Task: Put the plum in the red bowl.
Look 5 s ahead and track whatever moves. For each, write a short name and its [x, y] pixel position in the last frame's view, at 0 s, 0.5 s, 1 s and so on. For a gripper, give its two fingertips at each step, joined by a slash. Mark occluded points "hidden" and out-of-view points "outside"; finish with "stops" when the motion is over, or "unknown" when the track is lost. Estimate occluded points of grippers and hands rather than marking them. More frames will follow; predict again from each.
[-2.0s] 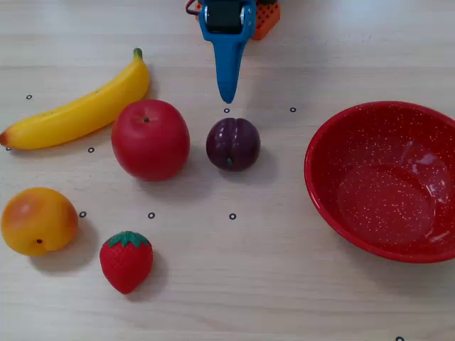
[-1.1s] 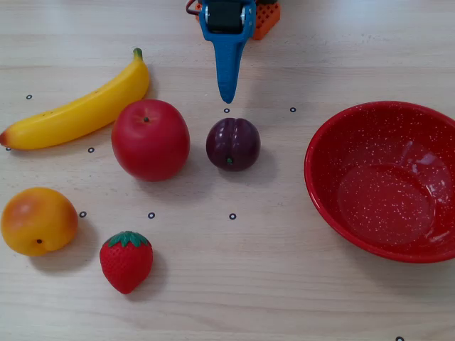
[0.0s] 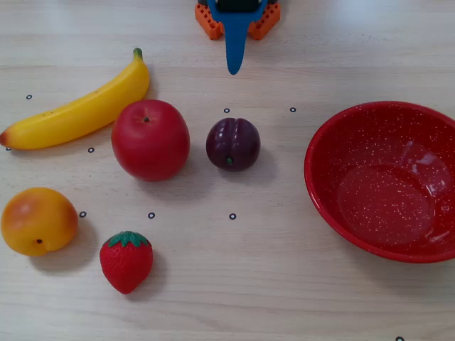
dark purple plum: [233, 144] [233, 144] [233, 144] [245, 156] [245, 163] [225, 170] [225, 170] [200, 177] [193, 183] stops
blue robot gripper: [233, 73]/[234, 71] [235, 101]/[236, 95] [239, 141]/[237, 107] [230, 171]/[230, 127] [229, 184]/[227, 129] [234, 191]/[225, 132] [237, 202]/[225, 142] [231, 168]/[227, 149] [223, 151]/[221, 144] [208, 173]/[215, 143] [186, 193]/[200, 145]

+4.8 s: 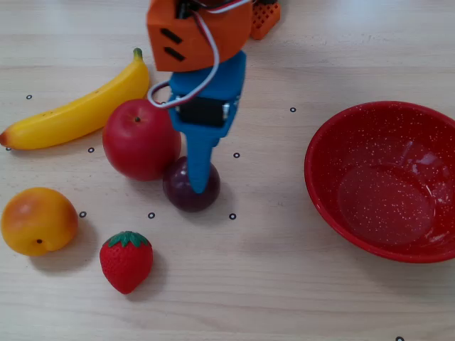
dark purple plum: [192, 184] [192, 184] [196, 183] [199, 183] [199, 189] [199, 189] [198, 183] [200, 172] [216, 104] [388, 75] [379, 170]
blue robot gripper: [198, 191]/[211, 144] [167, 195]/[184, 146] [174, 206]/[188, 147] [181, 216]/[191, 148] [190, 222]/[191, 147] [202, 217]/[190, 146] [209, 223]/[192, 151] [214, 208]/[195, 149] [232, 148]/[214, 92] [426, 109]/[361, 67] [424, 173]/[360, 124]

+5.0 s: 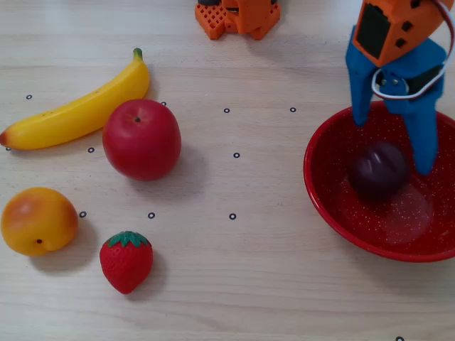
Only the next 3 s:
dark purple plum: [379, 170] [403, 170] [402, 167] [407, 166] [406, 162] stops
blue robot gripper: [424, 173]/[360, 124] [366, 110]/[344, 93] [281, 55]/[279, 52] [223, 45]/[224, 43] [216, 83]/[217, 80] [224, 103]/[225, 99] [229, 102]/[229, 99]

